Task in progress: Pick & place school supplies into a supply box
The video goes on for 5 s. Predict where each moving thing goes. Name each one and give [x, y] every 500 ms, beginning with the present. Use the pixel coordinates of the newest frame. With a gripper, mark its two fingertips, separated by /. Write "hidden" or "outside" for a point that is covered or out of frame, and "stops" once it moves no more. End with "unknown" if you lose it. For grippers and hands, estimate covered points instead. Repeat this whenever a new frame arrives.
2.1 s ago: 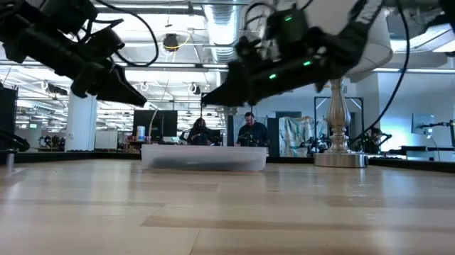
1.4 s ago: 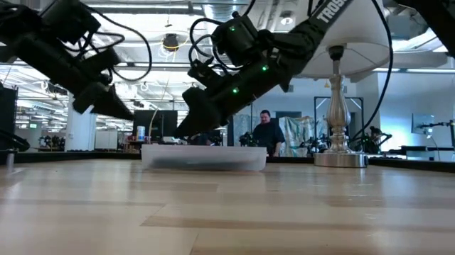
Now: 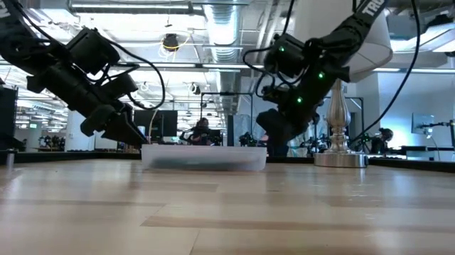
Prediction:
clear supply box with pink lid: [204, 157] [209, 157] [214, 157] [218, 157] [218, 157] [217, 157] [215, 157] [218, 157] [223, 155] [227, 154] [230, 153]
robot's left gripper: [148, 142]/[147, 144] [151, 151]/[149, 154] [159, 162]/[156, 164] [153, 160]/[146, 159] [159, 162]/[157, 165] [150, 157]/[152, 161] [159, 164]/[161, 168] [159, 167]/[159, 171] [158, 171]/[158, 175] [161, 173]/[160, 177] [161, 177]/[158, 179]
robot's right gripper: [269, 148]/[274, 146] [264, 147]/[268, 146] [259, 157]/[263, 156] [258, 157]/[262, 155] [258, 157]/[262, 155] [257, 156]/[261, 154] [253, 154]/[256, 152] [254, 154]/[257, 152] [255, 155]/[259, 153] [259, 155]/[262, 153] [261, 155]/[264, 153]

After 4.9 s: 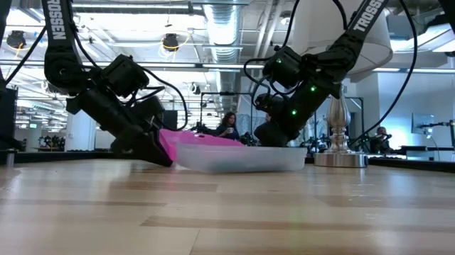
clear supply box with pink lid: [230, 153] [230, 152] [230, 152] [237, 156] [239, 158] [239, 158] stops
robot's left gripper: [161, 176]/[159, 179] [160, 178]/[158, 180] [160, 177]/[158, 179] [160, 175]/[159, 178] [159, 172]/[159, 176] [156, 168]/[157, 172] [156, 160]/[158, 164] [168, 153]/[170, 155] [173, 153]/[175, 154] [172, 157]/[173, 158] [169, 161]/[170, 162]
robot's right gripper: [261, 155]/[264, 153] [259, 154]/[262, 151] [256, 146]/[259, 143] [236, 128]/[239, 127] [233, 128]/[233, 128] [233, 128]/[233, 129] [231, 125]/[231, 126] [230, 124]/[230, 125] [238, 131]/[236, 133] [250, 144]/[249, 146] [253, 137]/[256, 136]

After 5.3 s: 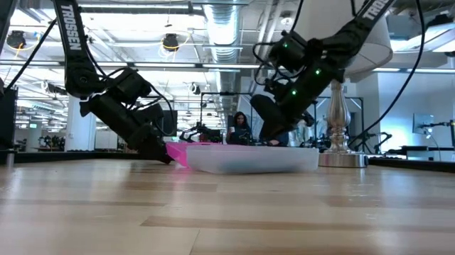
clear supply box with pink lid: [242, 158] [245, 158] [245, 157] [239, 153] [236, 153] [233, 154] [233, 156] [233, 158] [233, 159] [233, 158] [233, 153]
robot's left gripper: [169, 162]/[170, 162] [171, 163]/[172, 163] [173, 165]/[173, 165] [169, 172]/[168, 172] [163, 176]/[162, 177] [158, 174]/[158, 176] [152, 170]/[152, 173] [154, 167]/[153, 169] [156, 165]/[155, 167] [158, 163]/[157, 165] [162, 153]/[160, 154]
robot's right gripper: [260, 138]/[264, 139] [267, 142]/[271, 142] [266, 166]/[268, 166] [254, 165]/[255, 165] [253, 164]/[253, 164] [250, 163]/[251, 163] [250, 153]/[250, 153] [244, 131]/[244, 131] [258, 142]/[258, 142] [270, 151]/[270, 151] [272, 152]/[272, 152]

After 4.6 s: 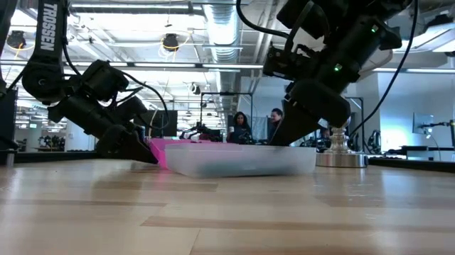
clear supply box with pink lid: [233, 158] [232, 152] [232, 145] [234, 139] [236, 133] [238, 127] [241, 127] [243, 132] [248, 148] [245, 150] [232, 149]
robot's left gripper: [160, 161]/[159, 163] [162, 150]/[160, 151] [162, 138]/[158, 138] [165, 126]/[160, 127] [167, 111]/[162, 111] [177, 90]/[170, 90] [188, 95]/[180, 95] [188, 97]/[179, 96] [195, 101]/[187, 101] [203, 133]/[202, 134] [199, 145]/[196, 145]
robot's right gripper: [271, 151]/[271, 151] [272, 152]/[272, 152] [272, 152]/[272, 152] [271, 152]/[271, 152] [265, 149]/[265, 149] [265, 151]/[265, 151] [266, 151]/[266, 150] [275, 137]/[275, 137] [314, 113]/[314, 113] [323, 140]/[323, 140] [301, 150]/[301, 149]

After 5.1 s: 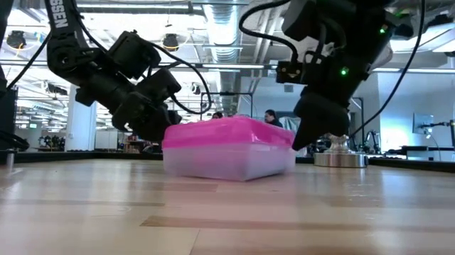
clear supply box with pink lid: [229, 149] [232, 151] [240, 151] [238, 151] [236, 151] [237, 151] [239, 151] [238, 151] stops
robot's left gripper: [197, 147]/[194, 147] [188, 150]/[181, 148] [187, 148]/[178, 146] [186, 162]/[180, 163] [194, 154]/[190, 156] [194, 154]/[190, 155] [193, 155]/[190, 157] [193, 156]/[189, 158] [192, 157]/[189, 159] [192, 157]/[189, 159] [189, 160]/[186, 162]
robot's right gripper: [296, 148]/[296, 148] [294, 157]/[294, 157] [276, 151]/[276, 150] [276, 155]/[276, 155] stops

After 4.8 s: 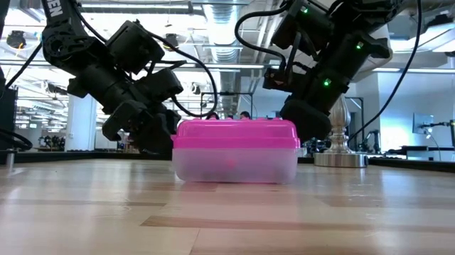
clear supply box with pink lid: [235, 151] [235, 151] [235, 151] [235, 151] [235, 151] [233, 152] [231, 152] [228, 152] [226, 152] [229, 152] [233, 152]
robot's left gripper: [192, 157]/[189, 159] [188, 162]/[184, 165] [173, 139]/[171, 142] [163, 67]/[160, 67] [160, 71]/[157, 70] stops
robot's right gripper: [275, 155]/[275, 155] [285, 160]/[285, 160] [293, 132]/[293, 132] [242, 96]/[242, 96] [238, 110]/[238, 110] [242, 126]/[242, 126] [241, 131]/[241, 131] [239, 134]/[239, 134] [241, 137]/[241, 137] [241, 136]/[241, 136] [244, 128]/[244, 128]

